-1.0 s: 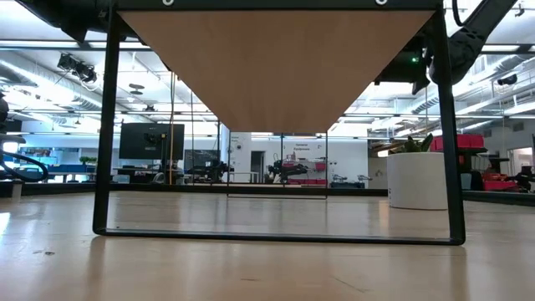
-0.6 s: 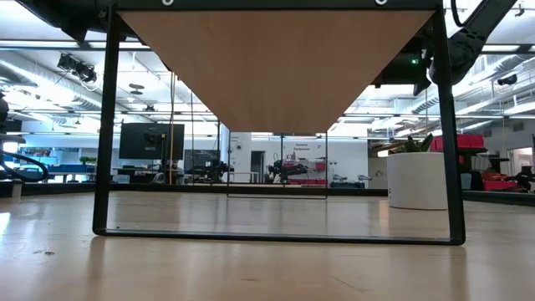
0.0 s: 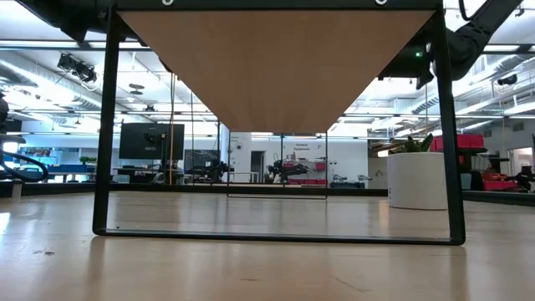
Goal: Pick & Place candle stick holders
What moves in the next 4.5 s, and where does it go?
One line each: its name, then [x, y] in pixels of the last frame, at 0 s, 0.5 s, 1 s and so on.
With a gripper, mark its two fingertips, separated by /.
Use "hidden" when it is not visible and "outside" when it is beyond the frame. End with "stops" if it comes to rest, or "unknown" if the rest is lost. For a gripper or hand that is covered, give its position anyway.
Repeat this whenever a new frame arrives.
robot's left gripper: [216, 41]/[209, 21] [215, 37]/[208, 19] [184, 37]/[181, 23] [154, 55]/[148, 41] [153, 84]/[147, 72] stops
robot's right gripper: [307, 59]/[310, 67] [328, 50]/[332, 60] [370, 43]/[363, 61] [393, 58]/[388, 74] [405, 82]/[401, 95] [408, 96]/[404, 107] stops

